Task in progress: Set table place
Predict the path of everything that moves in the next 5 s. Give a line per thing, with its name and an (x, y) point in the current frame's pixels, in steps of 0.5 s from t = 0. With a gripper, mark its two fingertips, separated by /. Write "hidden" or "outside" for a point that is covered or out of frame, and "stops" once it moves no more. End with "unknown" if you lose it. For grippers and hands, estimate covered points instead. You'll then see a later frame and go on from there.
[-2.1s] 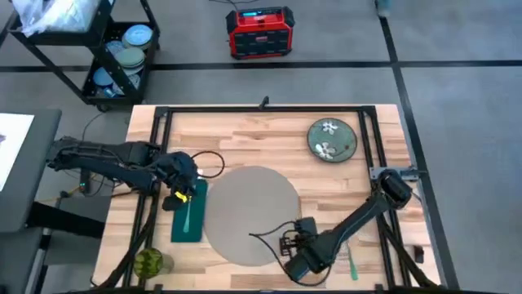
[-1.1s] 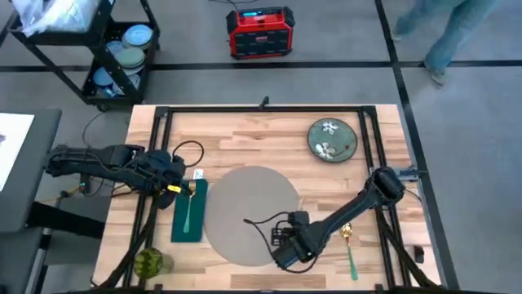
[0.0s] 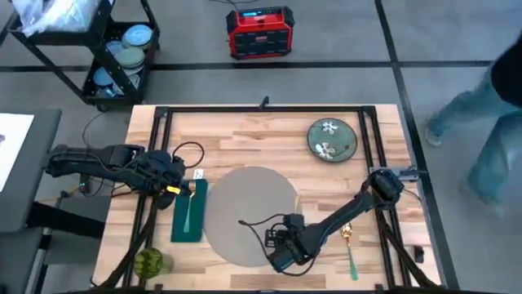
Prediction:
gold knife: (297, 223) (296, 223) (296, 223) (295, 223) (288, 221) (282, 218) (278, 216) stops
right gripper: (293, 238)/(301, 238) (293, 238)/(300, 238) (293, 238)/(298, 238) (292, 237)/(297, 237) (286, 235)/(291, 235) (281, 232)/(286, 232) (279, 230)/(285, 230) (282, 231)/(292, 231) (285, 231)/(298, 231) (305, 236)/(318, 236) (324, 241)/(338, 241)

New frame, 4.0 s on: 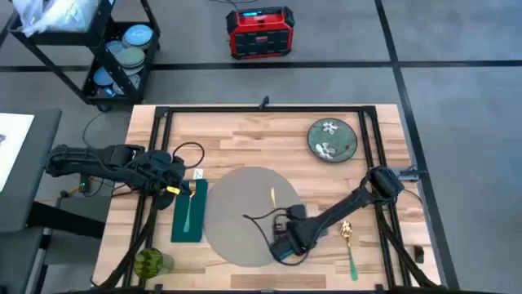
gold spoon with green handle: (350, 249) (350, 249) (350, 249) (350, 249) (350, 249) (349, 249) (343, 248) (330, 238) (301, 214) (286, 206) (286, 212)
right gripper: (285, 231)/(298, 231) (305, 236)/(318, 236) (324, 241)/(338, 241) (338, 243)/(352, 243) (342, 240)/(354, 240) (344, 240)/(351, 240) (340, 238)/(345, 238) (326, 229)/(331, 229) (297, 208)/(302, 208) (283, 200)/(287, 202) (285, 203)/(287, 207)

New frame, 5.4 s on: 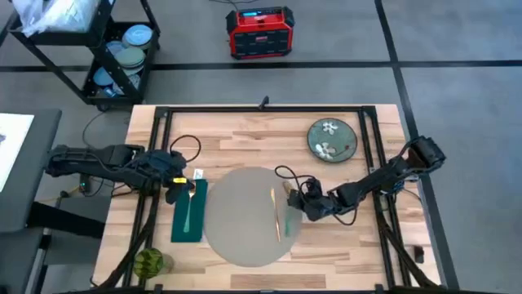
gold spoon with green handle: (287, 209) (283, 210) (281, 211) (281, 211) (281, 211) (297, 210) (329, 214) (333, 219) stops
left gripper: (171, 194)/(183, 194) (173, 192)/(184, 192) (173, 191)/(185, 191) (173, 191)/(185, 191) (173, 192)/(184, 192) (173, 192)/(184, 192) (173, 192)/(184, 192) (172, 194)/(183, 194) (176, 199)/(187, 199) (191, 210)/(200, 211) (206, 222)/(212, 223)
right gripper: (287, 202)/(289, 207) (289, 202)/(291, 210) (286, 199)/(288, 208) (281, 200)/(285, 207) (276, 205)/(283, 206) (293, 205)/(298, 205) (321, 206)/(329, 206) (314, 214)/(325, 213) (299, 222)/(310, 221) (296, 223)/(305, 226) (292, 225)/(300, 231)

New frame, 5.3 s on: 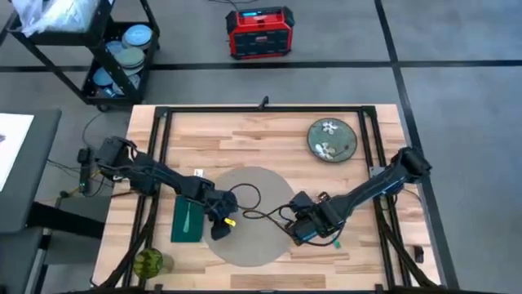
right gripper: (290, 225)/(297, 234) (279, 223)/(284, 234) (279, 222)/(282, 232) (280, 221)/(281, 229) (279, 221)/(281, 228) (278, 223)/(281, 229) (279, 225)/(282, 230) stops

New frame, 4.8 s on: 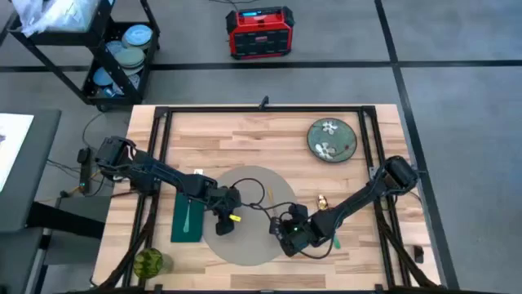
gold spoon with green handle: (329, 221) (329, 221) (329, 221) (329, 221) (329, 221) (329, 221) (329, 221) (320, 218) (298, 203) (287, 202) (285, 203)
left gripper: (219, 227)/(223, 229) (219, 227)/(223, 229) (219, 227)/(223, 229) (219, 227)/(223, 229) (219, 227)/(223, 229) (219, 227)/(223, 229) (219, 227)/(223, 229) (215, 225)/(220, 226) (205, 215)/(209, 216) (201, 211)/(206, 212) (201, 211)/(206, 212)
right gripper: (278, 225)/(283, 228) (280, 225)/(288, 228) (291, 226)/(300, 228) (324, 229)/(337, 229) (324, 227)/(337, 227) (322, 218)/(333, 218) (324, 214)/(329, 214) (316, 209)/(321, 209) (293, 196)/(299, 196) (282, 196)/(287, 196) (280, 197)/(286, 197)

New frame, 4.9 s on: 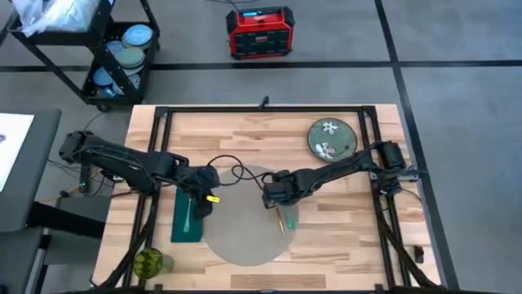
green plate with white flowers: (332, 140) (332, 140) (332, 140) (332, 140) (332, 140) (332, 140) (332, 140) (332, 140) (332, 140) (332, 140) (313, 138)
left gripper: (201, 211)/(206, 212) (201, 211)/(206, 212) (201, 211)/(206, 212) (206, 213)/(210, 215) (210, 216)/(215, 218) (214, 217)/(219, 219) (218, 212)/(223, 213) (220, 193)/(226, 195) (218, 155)/(227, 157) (216, 141)/(227, 143) (215, 141)/(226, 142)
right gripper: (280, 197)/(285, 197) (281, 198)/(286, 198) (282, 199)/(289, 199) (282, 194)/(290, 195) (282, 188)/(290, 192) (284, 182)/(292, 188) (290, 175)/(297, 182) (302, 160)/(308, 168) (321, 132)/(329, 141) (314, 131)/(322, 137) (296, 129)/(303, 135)

